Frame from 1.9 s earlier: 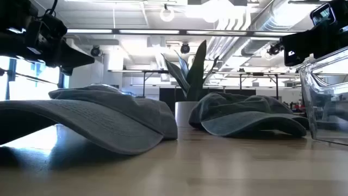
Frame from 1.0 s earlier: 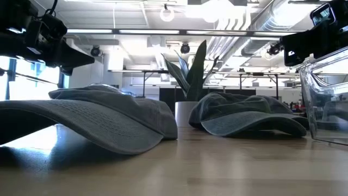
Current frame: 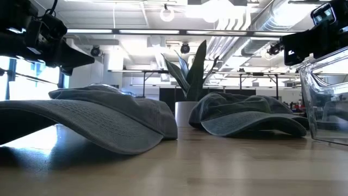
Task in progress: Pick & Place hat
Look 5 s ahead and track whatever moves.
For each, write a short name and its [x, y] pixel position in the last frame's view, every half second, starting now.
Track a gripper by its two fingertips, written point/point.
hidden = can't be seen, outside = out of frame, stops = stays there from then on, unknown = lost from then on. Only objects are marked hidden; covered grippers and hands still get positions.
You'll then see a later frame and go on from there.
dark green baseball cap: [246, 115] [246, 115] [246, 115] [246, 115] [247, 115] [240, 100] [226, 68] [223, 56] [228, 63] [223, 64] [218, 55]
robot's left gripper: [94, 61]/[94, 61] [94, 61]/[94, 61] [94, 61]/[94, 61] [94, 61]/[94, 61] [94, 61]/[94, 61] [94, 61]/[94, 61] [94, 61]/[94, 61] [94, 61]/[94, 61] [94, 45]/[94, 45] [112, 6]/[112, 6] outside
robot's right gripper: [280, 48]/[279, 48] [278, 14]/[277, 15] [254, 43]/[253, 46] [242, 84]/[238, 90] [240, 112]/[236, 118] [243, 84]/[243, 85] [235, 2]/[235, 3] [229, 10]/[229, 10] [223, 13]/[223, 14] [220, 19]/[220, 19] [221, 2]/[221, 3]

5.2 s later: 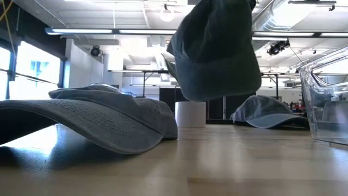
dark green baseball cap: [216, 49] [223, 36] [231, 20] [221, 9] [232, 2] [256, 2] hidden hidden hidden hidden hidden
robot's left gripper: outside [206, 11]/[213, 6] [212, 0]/outside outside outside outside outside outside outside outside outside
robot's right gripper: [222, 1]/[222, 2] outside outside outside/[260, 0] [299, 6]/[276, 35] outside outside outside outside outside outside

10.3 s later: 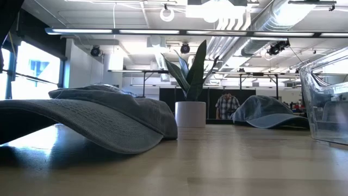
dark green baseball cap: hidden hidden hidden hidden hidden [280, 2] [284, 2] [290, 4] [294, 4] hidden hidden

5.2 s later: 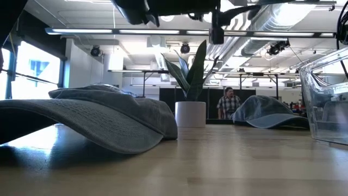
robot's left gripper: [259, 0]/outside [254, 11]/outside outside outside outside outside outside outside outside outside outside

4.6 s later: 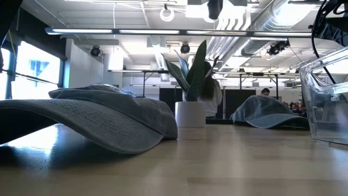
dark green baseball cap: hidden hidden hidden hidden hidden hidden hidden [343, 14] [346, 16] [343, 20] [339, 26]

